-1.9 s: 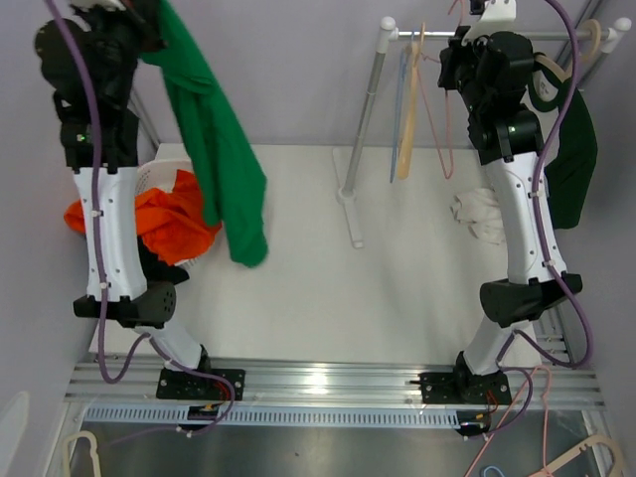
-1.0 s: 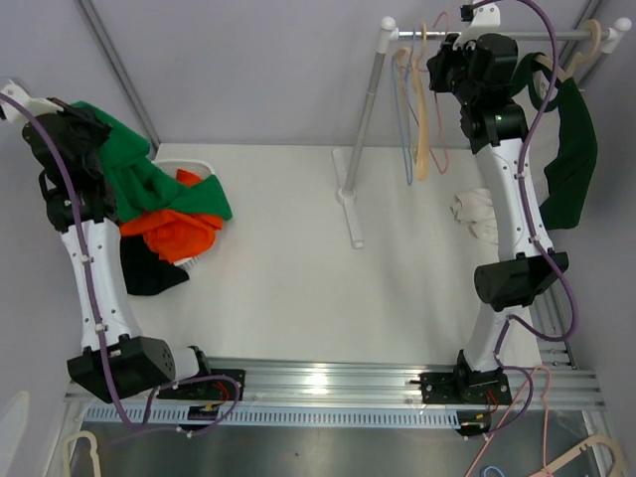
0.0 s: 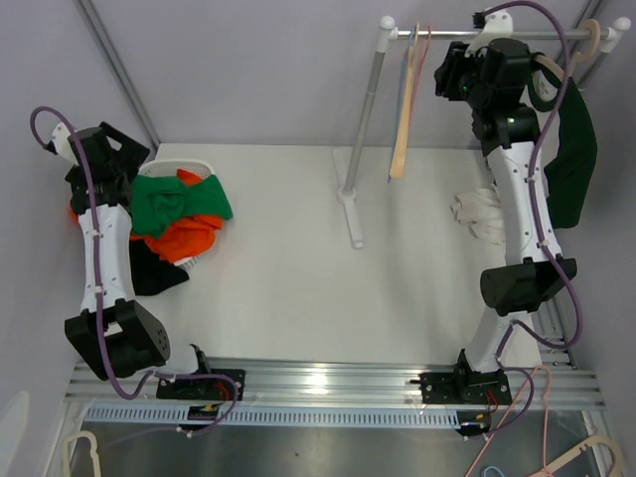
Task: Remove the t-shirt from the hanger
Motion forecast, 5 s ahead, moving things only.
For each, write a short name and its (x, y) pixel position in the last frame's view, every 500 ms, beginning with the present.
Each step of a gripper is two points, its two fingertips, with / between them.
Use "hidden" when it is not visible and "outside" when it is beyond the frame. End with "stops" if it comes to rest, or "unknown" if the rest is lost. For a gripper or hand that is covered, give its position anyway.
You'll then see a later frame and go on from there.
white t-shirt with dark green sleeves: (536, 157) (536, 157) (536, 157) (531, 154) (527, 157) (506, 154) (451, 154) (434, 149) stops
beige plastic hanger: (561, 84) (561, 84) (561, 84) (564, 82) (568, 84) (519, 82) (455, 81) (437, 81) stops
robot's left gripper: (116, 180)/(137, 148) (148, 119)/(184, 96) (283, 127)/(319, 134) (311, 133)/(346, 147) (320, 136)/(355, 153) (313, 138)/(350, 155) (308, 150)/(343, 168) (304, 160)/(339, 177) (299, 162)/(333, 180) stops
robot's right gripper: (437, 74)/(452, 74) (537, 62)/(567, 70) (565, 77)/(596, 87) (567, 99)/(591, 106) (562, 107)/(562, 107) (513, 104)/(514, 104) (447, 105)/(448, 105) (437, 117)/(463, 117) (454, 155)/(481, 156) (469, 181)/(475, 181) (475, 185)/(475, 185)

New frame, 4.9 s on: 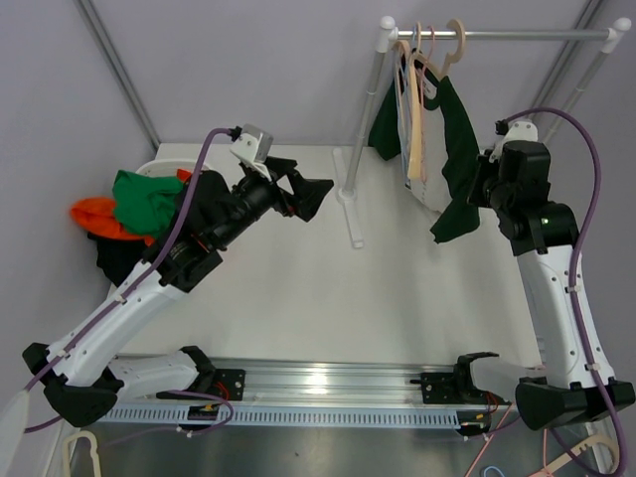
white t-shirt with dark green sleeves: (433, 151) (439, 161) (443, 171) (439, 167) (438, 161) (439, 161) (439, 161) (439, 161) (439, 161) (443, 158) (445, 199)
beige plastic hanger: (436, 81) (443, 87) (446, 89) (446, 87) (446, 87) (446, 87) (446, 87) (446, 87) (448, 87) (453, 80) (475, 116)
robot's left gripper: (297, 163)/(332, 181) (301, 167)/(335, 186) (298, 169)/(332, 189) (295, 169)/(329, 189) (292, 168)/(327, 187) (292, 168)/(327, 188) (295, 168)/(329, 188) (295, 169)/(330, 189) (297, 170)/(331, 190) (298, 170)/(332, 190) (312, 173)/(345, 183)
robot's right gripper: (474, 184)/(474, 184) (476, 212)/(476, 212) (472, 242)/(472, 242) (469, 229)/(496, 235) (457, 127)/(480, 128) (442, 79)/(461, 79) (455, 69)/(473, 69) (443, 75)/(461, 75) (443, 79)/(453, 79) (449, 76)/(449, 76) (476, 83)/(476, 83)

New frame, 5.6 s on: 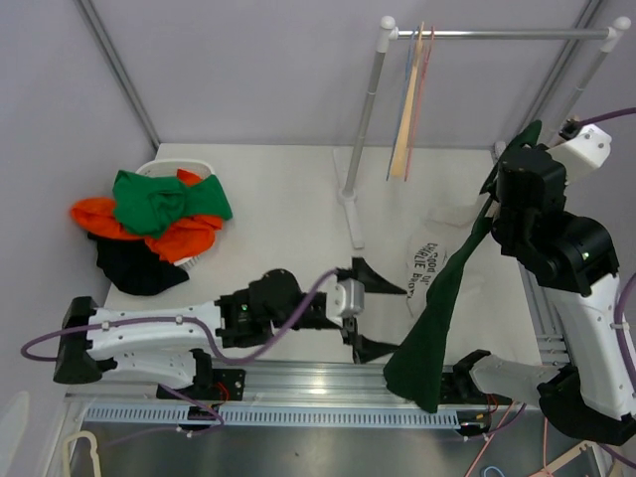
white t-shirt with dark green sleeves: (447, 273) (455, 249) (453, 248) (441, 280) (428, 312) (410, 270) (367, 237) (303, 243) (266, 250) (245, 179) (203, 145)
beige plastic hanger: (512, 184) (497, 184) (497, 186) (480, 204) (464, 223) (457, 227) (450, 226) (433, 251) (430, 262) (457, 234) (463, 194)
robot's left gripper: (406, 293)/(409, 346) (431, 280)/(449, 328) (420, 265)/(440, 291) (443, 330)/(443, 330) (415, 378)/(415, 378) (409, 295)/(409, 295) (304, 188)/(304, 188) (273, 199)/(273, 199) (209, 188)/(209, 188) (246, 62)/(246, 62) (74, 6)/(74, 6)
robot's right gripper: (517, 170)/(517, 170) (503, 171)/(503, 171) (504, 171)/(504, 171) (501, 176)/(501, 176) (468, 194)/(468, 194) (454, 189)/(454, 189) (439, 196)/(439, 196) (418, 228)/(418, 228) (412, 237)/(412, 237) (452, 212)/(452, 212) (472, 162)/(472, 162)

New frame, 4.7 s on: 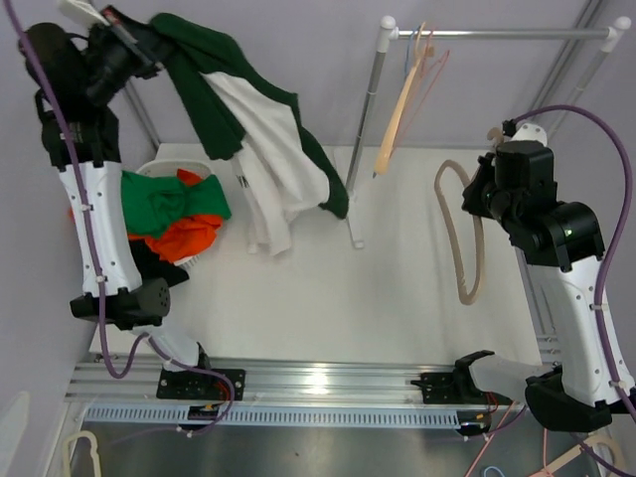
green t-shirt: (167, 202) (171, 204) (176, 204) (181, 202) stops
white t-shirt with dark green sleeves: (260, 139) (152, 150) (131, 187) (156, 214) (163, 218) stops
beige plastic hanger: (465, 219) (461, 173) (455, 149) (458, 141) (469, 126) (463, 111) (457, 101) (448, 96) (437, 99) (437, 98) (423, 94)
pink wire hanger: (419, 100) (420, 100) (419, 101) (417, 101) (416, 101) (415, 101) (416, 101) (420, 102) (418, 102) (420, 103) (401, 93)
light wooden hanger: (403, 100) (405, 101) (405, 101) (407, 102) (407, 102) (409, 102) (410, 102) (413, 102) (415, 102) (405, 101) (384, 94)
blue wire hanger: (397, 101) (399, 102) (400, 102) (402, 103) (402, 103) (404, 103) (404, 103) (406, 103) (408, 103) (401, 102) (383, 95)
robot's left gripper: (181, 31)/(181, 31) (31, 7)/(31, 7) (107, 157)/(107, 157) (128, 220)/(128, 220) (153, 242)/(153, 242) (148, 247)/(156, 236) (140, 222)/(158, 198) (143, 220)/(165, 192) (132, 179)/(159, 148) (150, 161)/(181, 141) (184, 182)/(216, 193)
robot's right gripper: (469, 192)/(469, 192) (464, 155)/(464, 155) (462, 122)/(462, 122) (461, 116)/(461, 116) (474, 107)/(474, 107) (472, 85)/(472, 85) (462, 77)/(462, 77) (448, 76)/(448, 76) (426, 83)/(429, 83) (436, 94)/(463, 97) (481, 141)/(526, 147)

